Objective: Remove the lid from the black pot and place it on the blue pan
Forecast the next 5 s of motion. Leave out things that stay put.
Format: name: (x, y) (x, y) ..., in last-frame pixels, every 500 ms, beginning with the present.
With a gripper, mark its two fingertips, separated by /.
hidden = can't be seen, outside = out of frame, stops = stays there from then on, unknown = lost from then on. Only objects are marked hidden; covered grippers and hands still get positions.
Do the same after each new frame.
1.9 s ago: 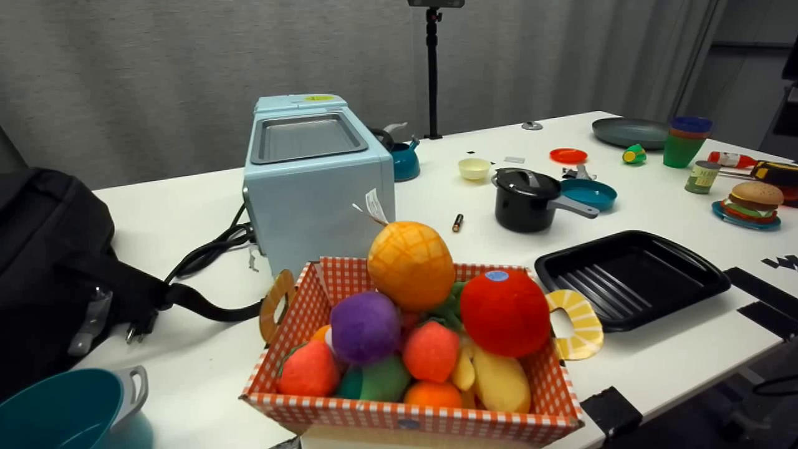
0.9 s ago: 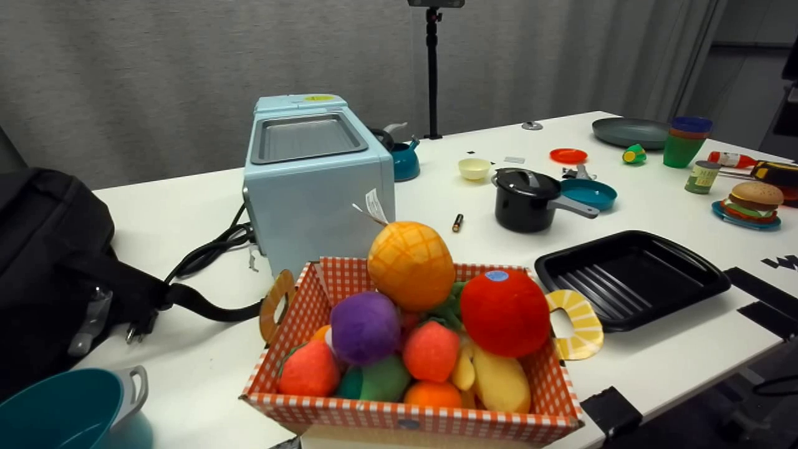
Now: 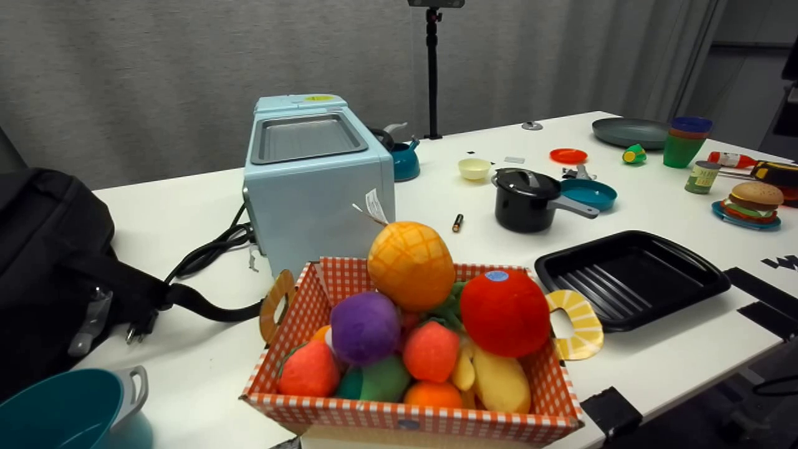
gripper: outside/(796, 128) outside/(796, 128) outside/(794, 126) (787, 88)/(745, 115) (668, 134)/(637, 153) (650, 145)/(619, 165) (649, 151)/(615, 171) (637, 167)/(595, 184) (607, 162)/(562, 174) (585, 158)/(538, 164) (566, 163)/(519, 165)

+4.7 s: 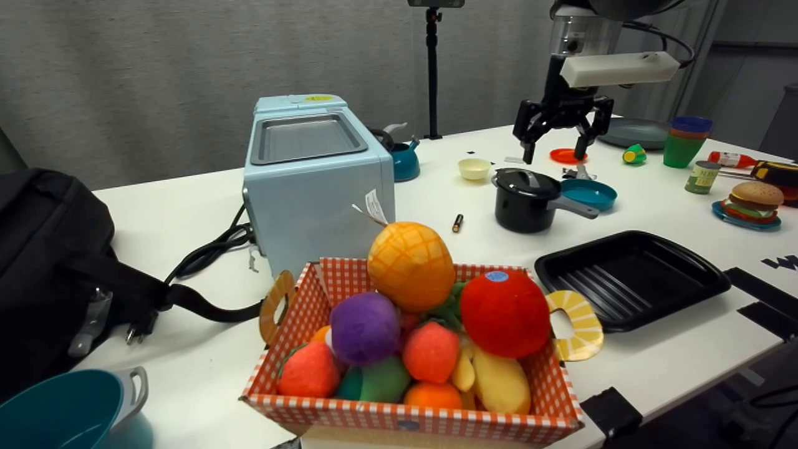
glass pot lid with grey handle: (526, 182) (526, 182) (527, 179) (528, 176) (529, 173) (561, 159) (589, 175) (607, 178) (597, 180) (581, 185) (580, 188)
black pot with grey handle: (530, 202) (530, 202) (530, 200) (530, 197) (530, 194) (530, 193) (538, 188) (518, 203) stops
gripper: (576, 159)/(529, 162) (555, 169)/(510, 171) (535, 178)/(503, 179) (523, 175)/(516, 175) (530, 169)/(524, 169) (565, 154)/(558, 154) (593, 171)/(586, 172) (612, 175)/(605, 175) (602, 175)/(595, 175) (584, 181)/(577, 182) (583, 186)/(576, 186)

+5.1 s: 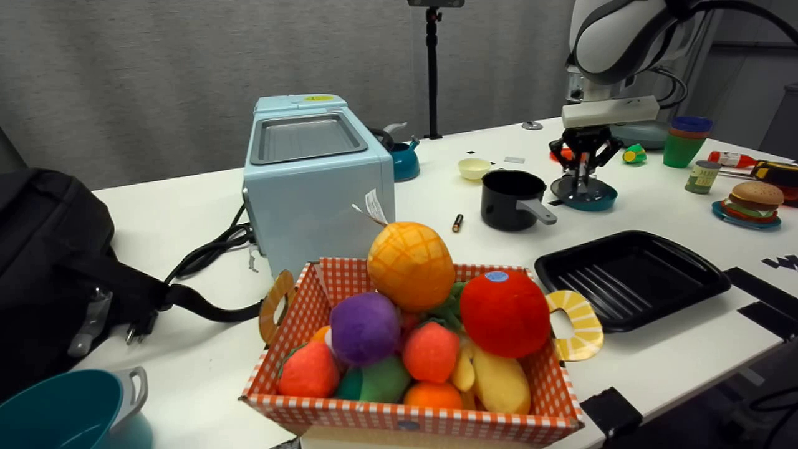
gripper: (584, 185)/(577, 185) (588, 183)/(581, 183) (584, 180)/(577, 180) (590, 182)/(583, 181) (595, 186)/(588, 185) (597, 186)/(588, 185) (610, 184)/(577, 182) (615, 175)/(568, 173) (612, 140)/(564, 135) (630, 105)/(578, 100) (653, 90)/(600, 84)

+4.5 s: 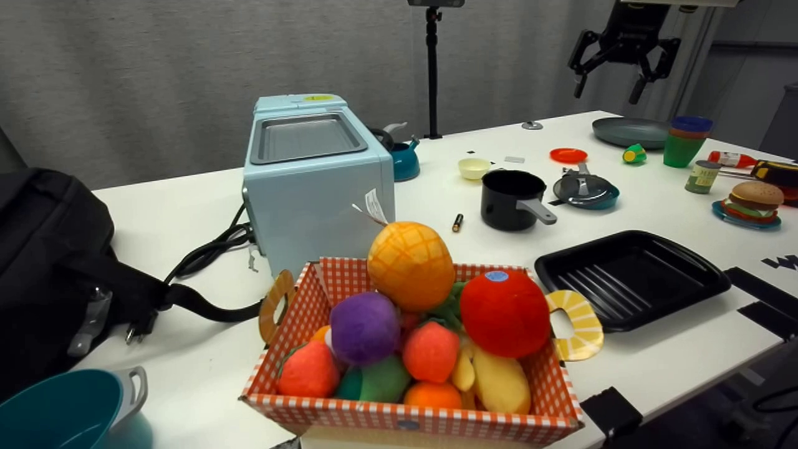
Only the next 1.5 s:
gripper: (631, 103)/(580, 98) (653, 90)/(600, 84) stops

